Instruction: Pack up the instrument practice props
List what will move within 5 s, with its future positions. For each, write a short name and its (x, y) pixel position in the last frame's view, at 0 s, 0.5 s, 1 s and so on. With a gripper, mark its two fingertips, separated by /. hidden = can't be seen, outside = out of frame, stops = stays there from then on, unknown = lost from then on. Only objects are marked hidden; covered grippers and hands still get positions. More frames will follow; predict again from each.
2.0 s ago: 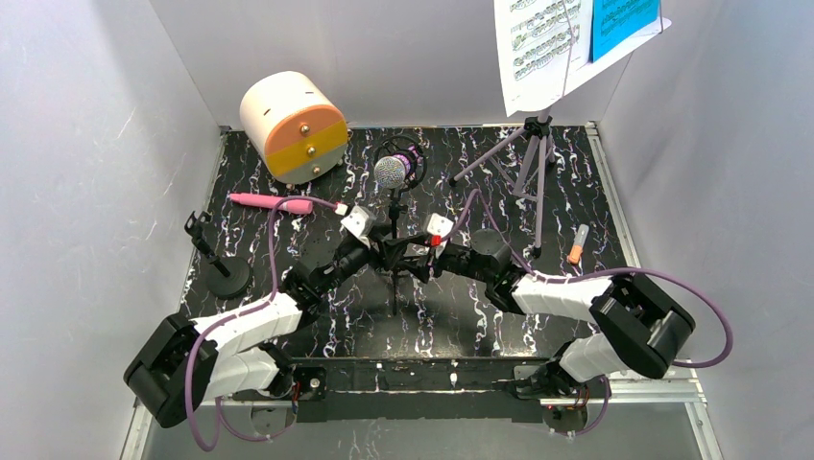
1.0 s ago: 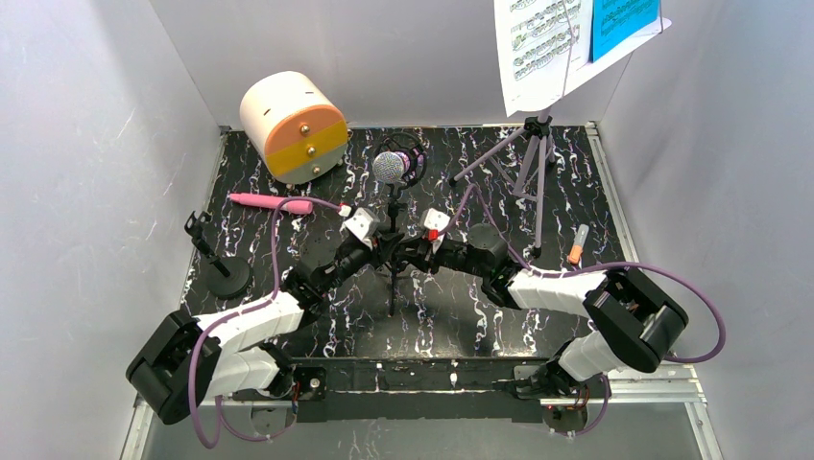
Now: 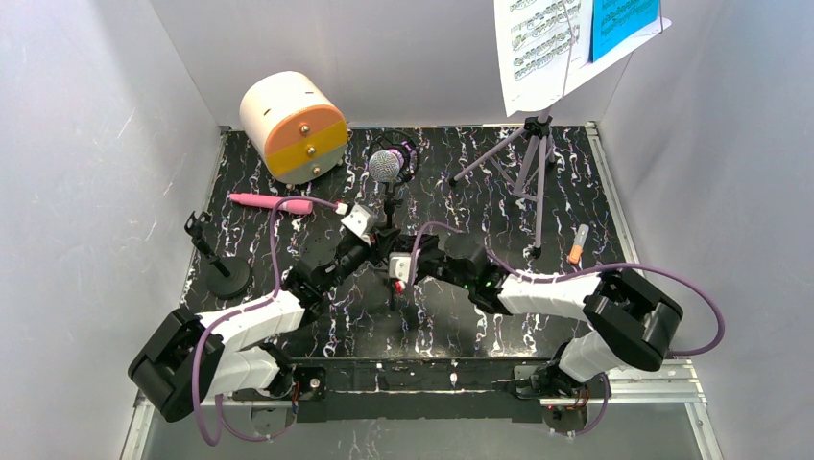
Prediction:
purple glitter microphone: (389, 164) (389, 164) (389, 165) (388, 165) (389, 162) (389, 160) (387, 163) (379, 158) (373, 155) (373, 155) (381, 157)
robot's left gripper: (399, 228)/(401, 229) (399, 228)/(401, 229) (399, 228)/(400, 229) (399, 228)/(400, 230) (399, 228)/(400, 230) (398, 228)/(400, 229) (398, 228)/(399, 229) (392, 224)/(394, 225) (386, 219)/(388, 220) (385, 219)/(387, 220) (392, 223)/(394, 224)
robot's right gripper: (396, 248)/(397, 238) (395, 250)/(399, 236) (409, 244)/(422, 229) (401, 247)/(408, 239) (396, 242)/(399, 239) (396, 241)/(397, 240) (395, 241)/(396, 240) (389, 239)/(390, 236) (384, 237)/(385, 233) (384, 236)/(384, 233) (395, 250)/(405, 228)

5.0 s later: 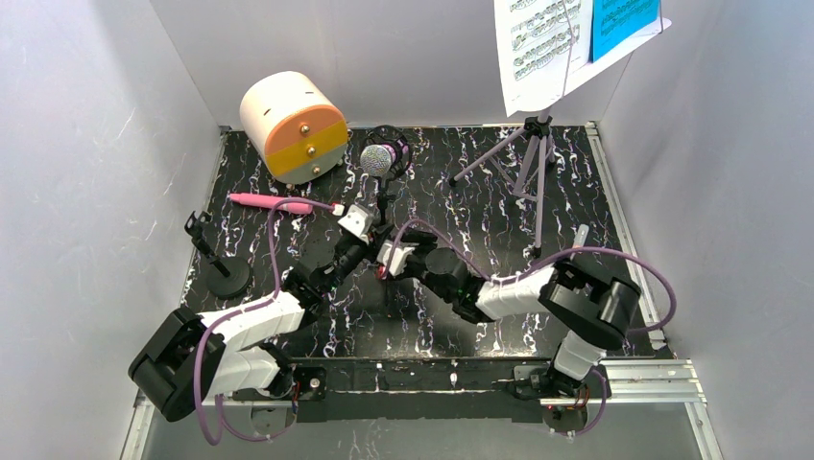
robot's right gripper: (394, 251)/(406, 228) (403, 252)/(418, 235) (398, 243)/(405, 237) (394, 239)/(399, 237) (393, 240)/(395, 240) (392, 241)/(394, 240) (392, 242)/(394, 237) (389, 243)/(390, 234) (390, 239)/(389, 234) (395, 241)/(395, 228) (403, 240)/(418, 216)

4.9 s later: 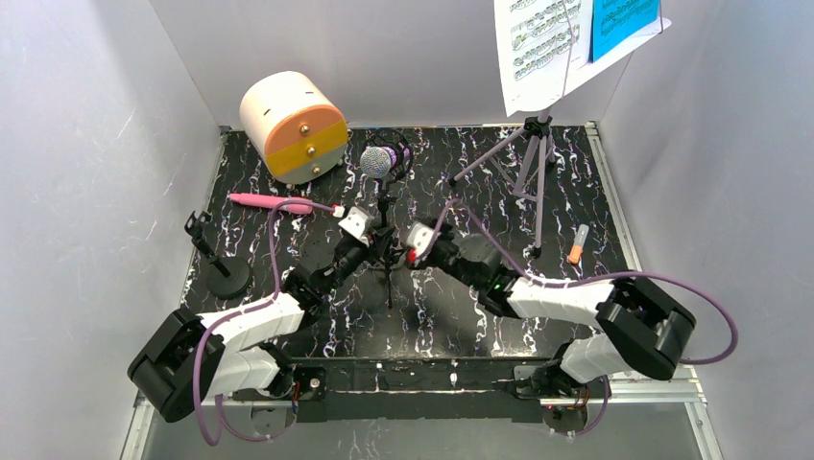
robot's right gripper: (401, 242)/(415, 218) (404, 240)/(414, 229) (394, 239)/(398, 237) (393, 240)/(395, 240) (389, 241)/(391, 236) (386, 242)/(388, 233) (388, 240)/(387, 236) (400, 248)/(405, 228) (399, 249)/(415, 232) (399, 239)/(408, 236) (393, 234)/(398, 232)

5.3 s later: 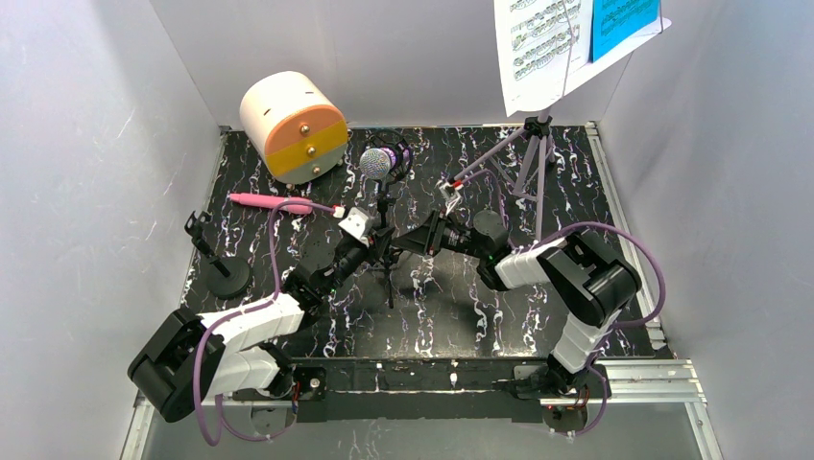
robot's right gripper: (393, 240)/(396, 239) (392, 242)/(394, 241) (392, 244)/(394, 240) (387, 245)/(388, 235) (389, 242)/(388, 236) (390, 250)/(400, 224) (382, 236)/(398, 213) (377, 231)/(392, 213) (392, 210)/(411, 192) (380, 210)/(397, 193) (378, 204)/(386, 195)

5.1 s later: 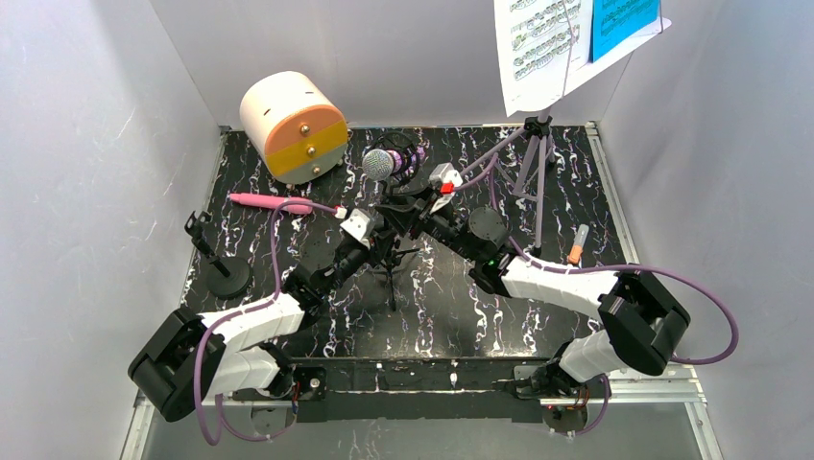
purple glitter microphone: (390, 161) (392, 169) (391, 172) (381, 183) (387, 200) (385, 203) (384, 203) (386, 202) (390, 201) hidden hidden
black tripod microphone stand: (389, 221) (391, 224) (391, 226) (388, 233) (388, 241) stops
robot's left gripper: (396, 229)/(398, 230) (388, 223)/(406, 235) (378, 226)/(398, 237) (362, 244)/(383, 250) (360, 246)/(381, 251) (355, 224)/(380, 231) (349, 209)/(379, 223) (361, 187)/(392, 204) (373, 184)/(405, 204) (368, 192)/(398, 213) (371, 193)/(399, 213)
robot's right gripper: (378, 204)/(385, 196) (380, 212)/(387, 203) (382, 212)/(388, 202) (377, 231)/(382, 222) (380, 240)/(386, 231) (382, 240)/(387, 230) (394, 241)/(411, 222) (405, 223)/(424, 208) (407, 195)/(423, 188) (407, 197)/(411, 195) (407, 198)/(408, 198)

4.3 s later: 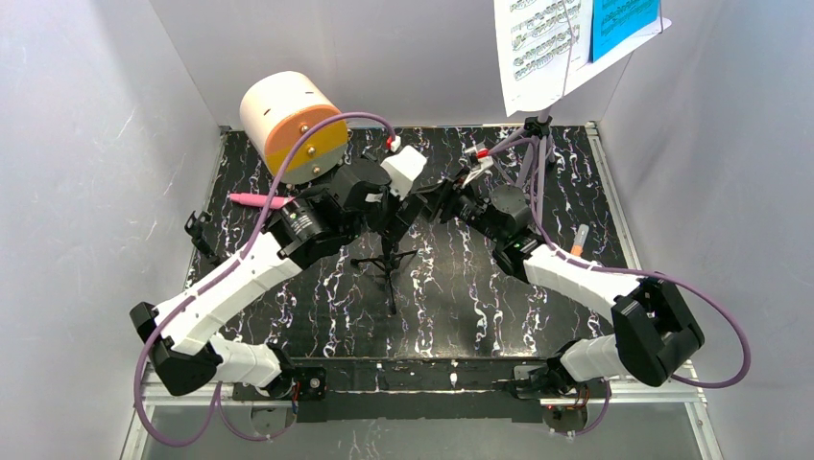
robot's right gripper: (406, 195)/(418, 189) (407, 198)/(408, 197) (409, 199)/(410, 198) (412, 199)/(412, 199) (412, 197)/(413, 197) (413, 195)/(414, 194) (415, 192)/(415, 192) (418, 190)/(419, 190) stops

